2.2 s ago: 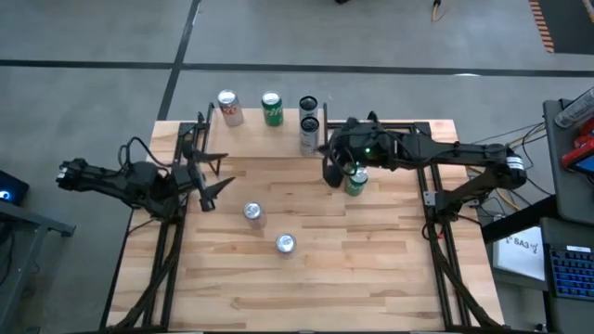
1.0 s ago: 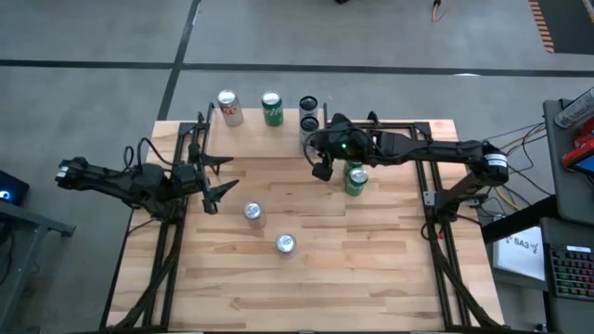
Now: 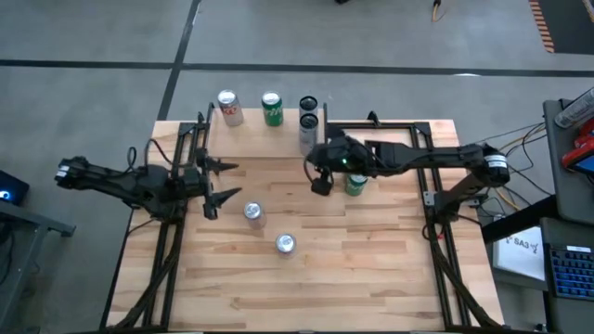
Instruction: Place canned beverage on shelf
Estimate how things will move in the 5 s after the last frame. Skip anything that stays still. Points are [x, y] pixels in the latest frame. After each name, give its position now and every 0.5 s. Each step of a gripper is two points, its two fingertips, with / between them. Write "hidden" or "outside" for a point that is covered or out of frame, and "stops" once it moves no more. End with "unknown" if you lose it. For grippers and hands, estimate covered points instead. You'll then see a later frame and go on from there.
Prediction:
silver Diet Coke can: [255, 216] [255, 216] [255, 216] [255, 216] [255, 216] [255, 216] hidden hidden [243, 173] [242, 159] [241, 144]
robot's left gripper: [238, 166]/[242, 187] [254, 181]/[256, 202] [253, 198]/[255, 217] [257, 206]/[257, 227] [254, 198]/[256, 223] [256, 198]/[258, 221] [257, 202]/[259, 221] [255, 199]/[257, 217] [240, 158]/[248, 179] [227, 129]/[238, 147] [222, 119]/[235, 135]
robot's right gripper: [304, 159]/[304, 159] [310, 192]/[310, 192] [315, 207]/[315, 207] stops

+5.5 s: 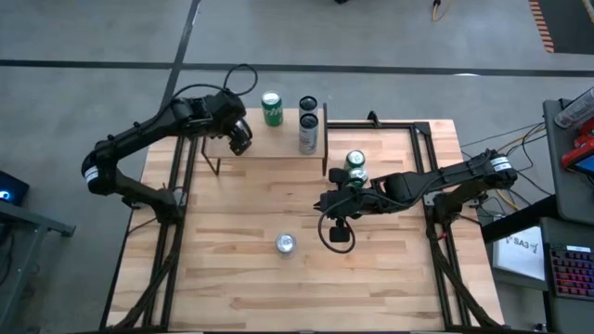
robot's left gripper: [230, 118]/[242, 133] [234, 119]/[246, 135] [235, 119]/[246, 135] [235, 116]/[247, 133] [233, 114]/[246, 133] [221, 110]/[236, 129] [222, 129]/[232, 148] [231, 124]/[231, 124] [234, 118]/[234, 118] [236, 120]/[236, 120] [231, 120]/[231, 120]
robot's right gripper: [314, 208]/[314, 208] [314, 208]/[314, 208] [314, 208]/[314, 208] [314, 208]/[314, 208] [314, 208]/[314, 208] [303, 196]/[303, 196] [291, 185]/[291, 185] stops

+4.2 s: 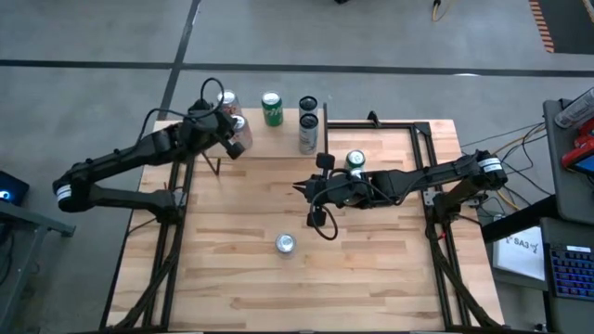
robot's left gripper: [236, 119]/[236, 119] [235, 121]/[235, 121] [230, 121]/[230, 121] [228, 128]/[228, 128] [227, 143]/[227, 143] [220, 148]/[220, 148] [220, 149]/[220, 149] [219, 147]/[219, 147] [219, 137]/[219, 137] [223, 120]/[223, 120] [229, 118]/[229, 118]
robot's right gripper: [293, 186]/[293, 186] [293, 186]/[293, 186] [293, 186]/[293, 186] [289, 175]/[289, 175] [259, 148]/[259, 147] [245, 135]/[245, 135] [242, 134]/[242, 134] [237, 134]/[237, 134] stops

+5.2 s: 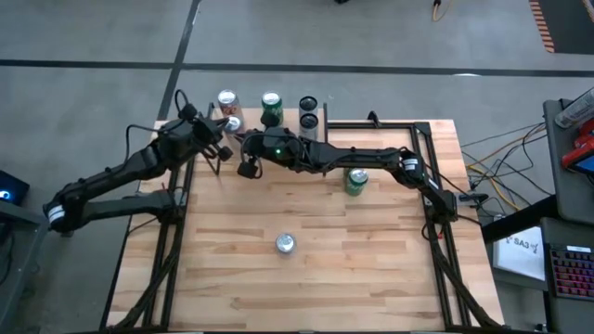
robot's left gripper: [229, 120]/[229, 120] [226, 121]/[226, 121] [221, 121]/[221, 121] [231, 139]/[231, 139] [235, 142]/[235, 142] [234, 138]/[234, 138] [237, 130]/[237, 130] [221, 117]/[221, 117] [223, 121]/[223, 121] [220, 123]/[220, 123] [214, 130]/[214, 130]
robot's right gripper: [236, 136]/[236, 135] [236, 136]/[236, 135] [236, 139]/[236, 139] [240, 142]/[240, 142] [250, 148]/[250, 148] [254, 148]/[254, 148] [255, 149]/[255, 149] [258, 151]/[258, 151] stops

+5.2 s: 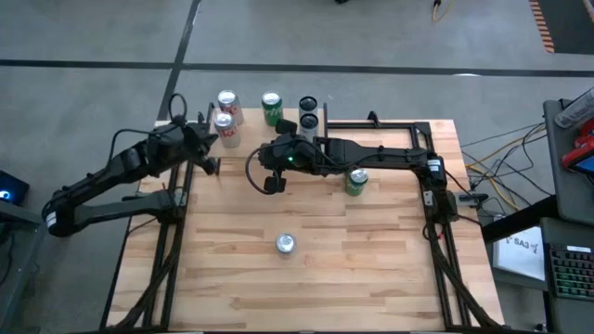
robot's left gripper: [218, 135]/[218, 135] [221, 130]/[221, 130] [214, 125]/[214, 125] [232, 146]/[232, 146] [230, 135]/[230, 135] [227, 130]/[227, 130] [226, 129]/[226, 129] [229, 135]/[229, 135] [230, 142]/[230, 142] [231, 148]/[231, 148] [230, 153]/[230, 153]

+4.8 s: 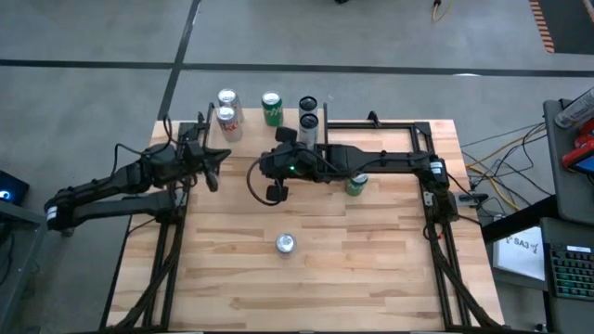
robot's left gripper: [231, 151]/[231, 151] [231, 157]/[231, 157] [235, 169]/[235, 169] stops
robot's right gripper: [260, 161]/[260, 161] [259, 164]/[259, 164] [263, 183]/[263, 182] [279, 195]/[279, 194] [291, 223]/[291, 222] [288, 232]/[288, 225] [286, 245]/[285, 220] [284, 252]/[283, 226] [284, 251]/[284, 226] [293, 254]/[295, 230] [289, 256]/[290, 231]

